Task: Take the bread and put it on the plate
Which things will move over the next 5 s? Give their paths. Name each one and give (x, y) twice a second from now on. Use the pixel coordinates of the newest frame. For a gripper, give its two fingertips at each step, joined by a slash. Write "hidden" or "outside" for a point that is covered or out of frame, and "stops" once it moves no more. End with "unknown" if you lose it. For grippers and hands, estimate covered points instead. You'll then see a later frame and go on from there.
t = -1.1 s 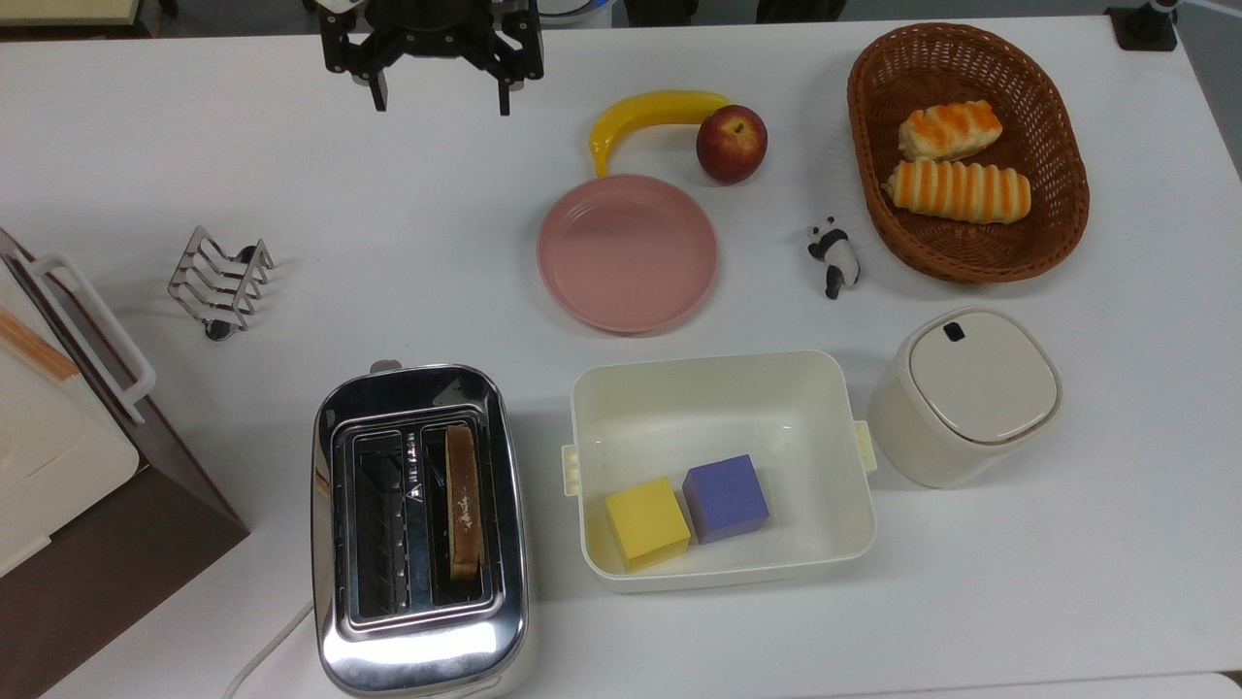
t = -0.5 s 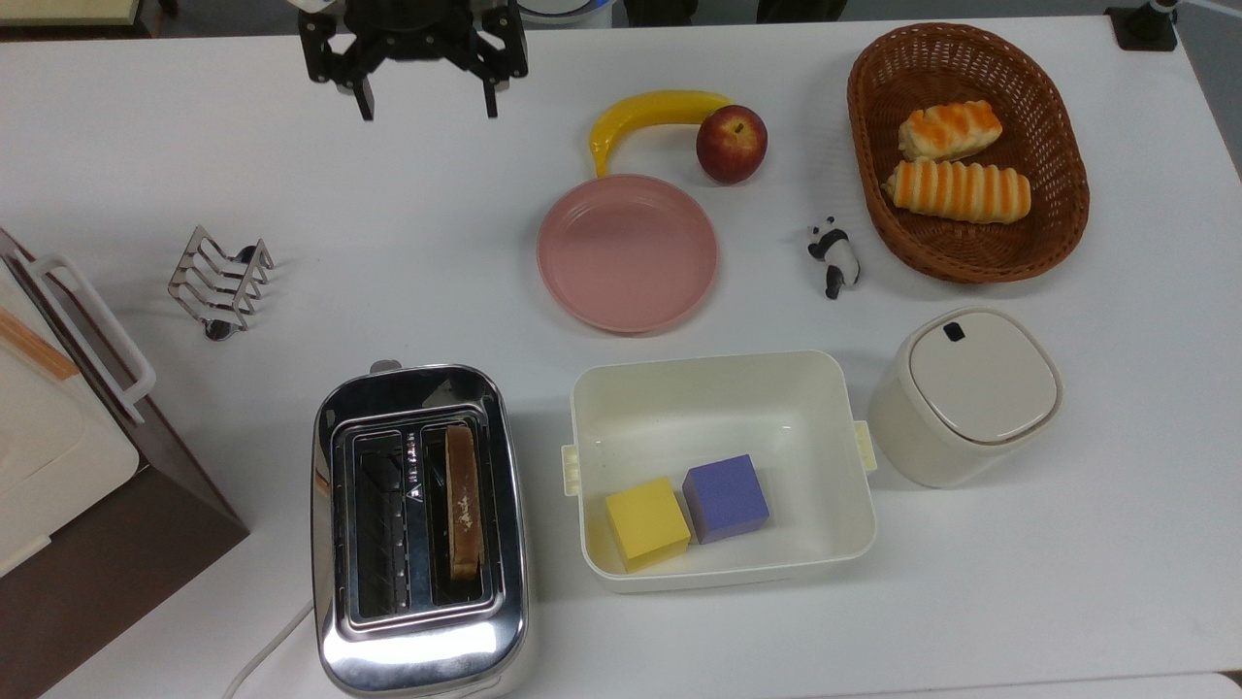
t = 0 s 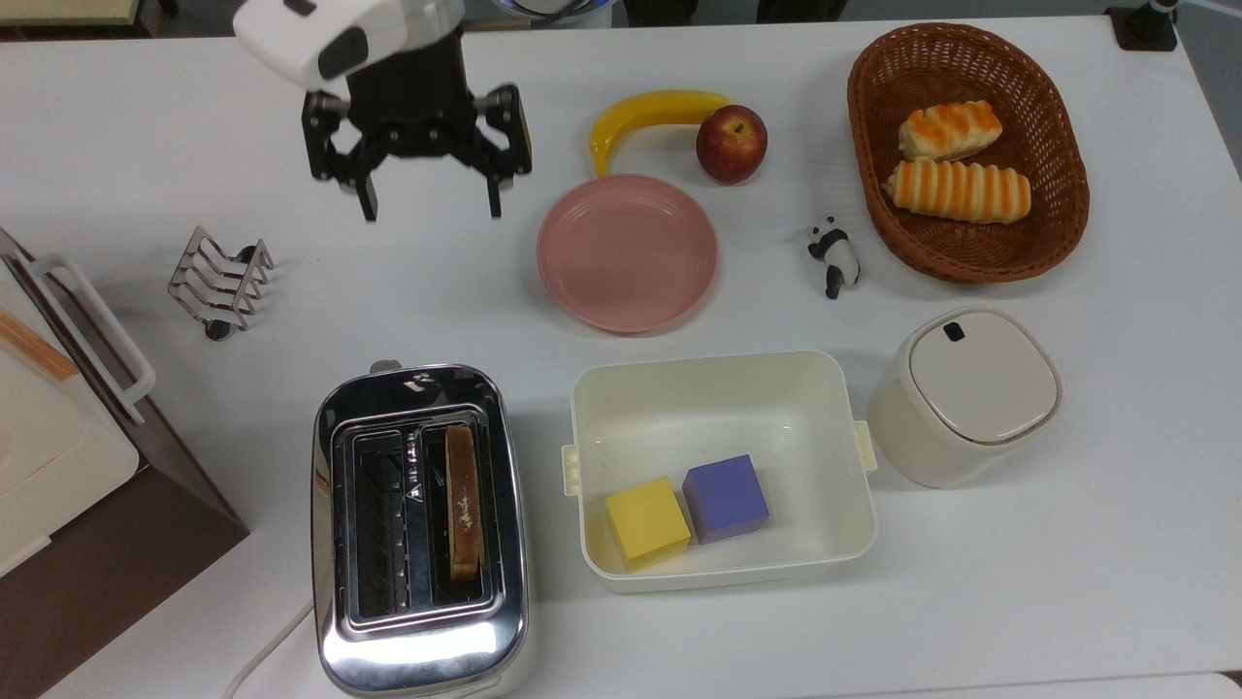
slice of brown bread: (464, 501) (464, 501) (461, 501) (448, 501) (430, 499) (380, 478) (394, 397) (456, 314) (525, 208) (625, 183) (650, 212)
gripper: (376, 219)/(490, 216) (370, 328)/(483, 325) (376, 422)/(477, 420) (428, 447)/(453, 447) (417, 444)/(428, 444) (383, 403)/(396, 404) (369, 312)/(385, 313) (446, 234)/(460, 234) (501, 145)/(513, 140) (596, 132)/(606, 125) (621, 149)/(636, 135)

